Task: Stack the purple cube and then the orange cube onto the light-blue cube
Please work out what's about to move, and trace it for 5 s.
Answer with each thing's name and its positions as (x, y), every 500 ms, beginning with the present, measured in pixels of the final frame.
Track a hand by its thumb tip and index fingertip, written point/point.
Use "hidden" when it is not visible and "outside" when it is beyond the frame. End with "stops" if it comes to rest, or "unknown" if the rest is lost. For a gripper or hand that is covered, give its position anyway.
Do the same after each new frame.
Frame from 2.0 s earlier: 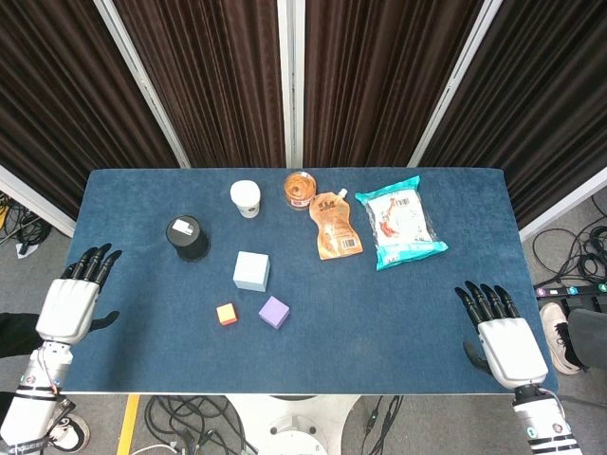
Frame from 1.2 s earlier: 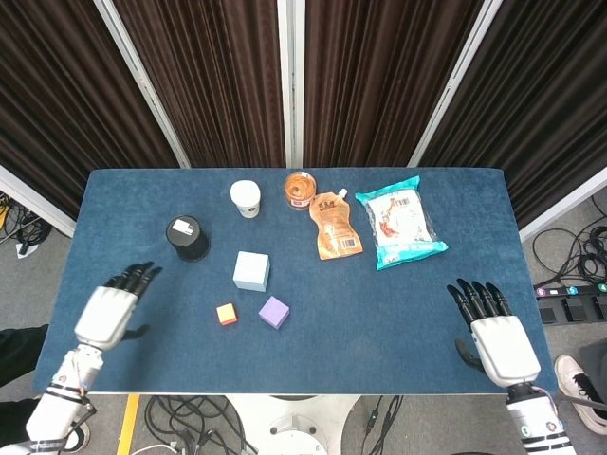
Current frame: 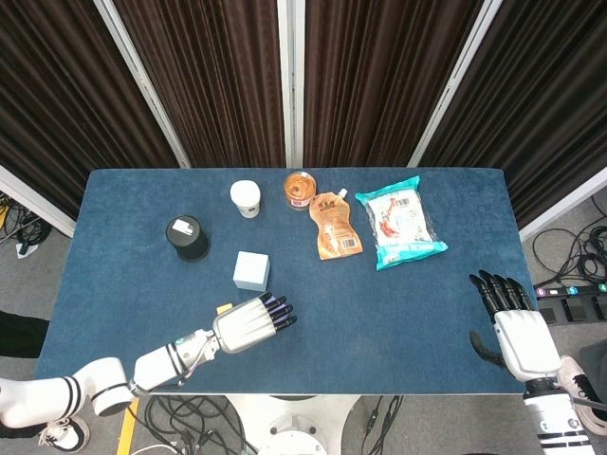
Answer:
purple cube: (274, 312) hidden (274, 312) (274, 312) (273, 313) (271, 306) (249, 264) (243, 261) (247, 261) stops
left robot hand: (268, 335)/(297, 318) (273, 328)/(303, 312) (272, 326)/(299, 310) (269, 323)/(299, 306) (265, 321)/(293, 304) (263, 314)/(290, 297) (242, 273)/(269, 252) (235, 268)/(258, 243) (239, 269)/(260, 242) stops

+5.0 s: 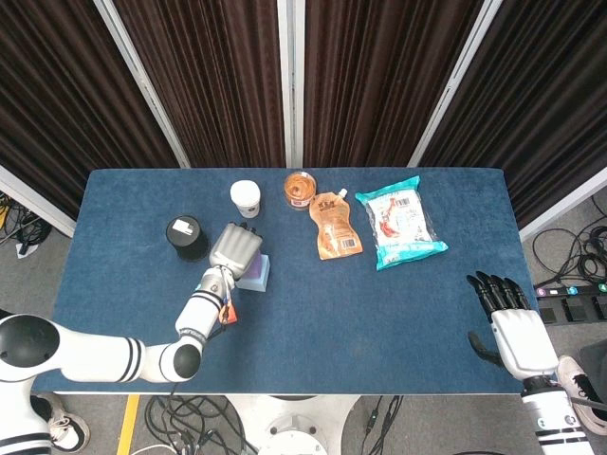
left robot hand: (242, 272)/(261, 245) (247, 268)/(267, 240) (245, 272)/(266, 243) (242, 274)/(266, 240) (217, 278)/(240, 235) (167, 309)/(181, 266) (192, 324)/(210, 294) (202, 339)/(223, 314) (214, 332)/(236, 311) (212, 330)/(232, 303) (215, 327)/(232, 299)

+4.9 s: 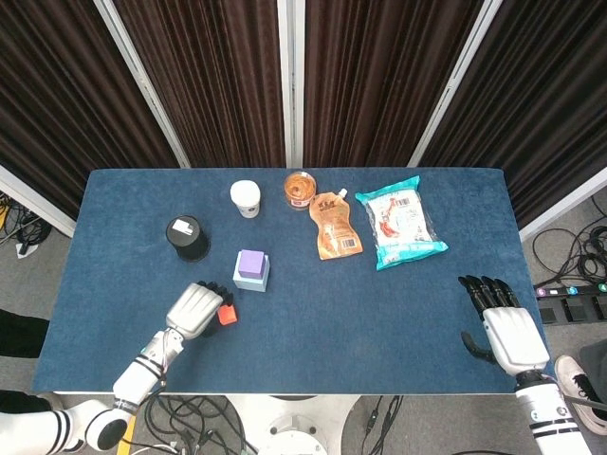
orange cube: (227, 314) (227, 314) (227, 314) (227, 314) (227, 314) (227, 314) (226, 315) (215, 308) (179, 275) (192, 246) (222, 252)
left robot hand: (215, 328)/(232, 300) (214, 325)/(230, 295) (217, 328)/(230, 298) (218, 327)/(231, 296) (217, 325)/(229, 296) (219, 324)/(231, 296) (219, 324)/(229, 302) (209, 317)/(218, 295) (176, 288)/(179, 262) (187, 260)/(191, 234) (215, 264)/(224, 240)
right robot hand: (463, 332)/(458, 277) (463, 332)/(458, 277) (462, 331)/(457, 277) (462, 330)/(457, 276) (461, 331)/(456, 277) (460, 331)/(455, 276) (462, 331)/(456, 277) (460, 330)/(454, 276) (458, 331)/(451, 277) (455, 330)/(448, 276) (451, 328)/(442, 275)

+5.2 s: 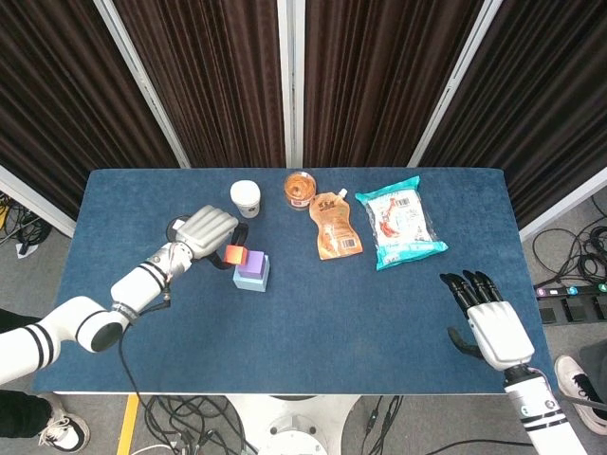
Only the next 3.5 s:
orange cube: (236, 255) (242, 259) (247, 259) (252, 261) (252, 262) (247, 258) stops
left robot hand: (229, 266)/(240, 244) (234, 269)/(249, 248) (238, 269)/(253, 248) (244, 271)/(257, 251) (245, 271)/(257, 251) (239, 267)/(252, 247) (240, 270)/(255, 247) (226, 263)/(256, 219)

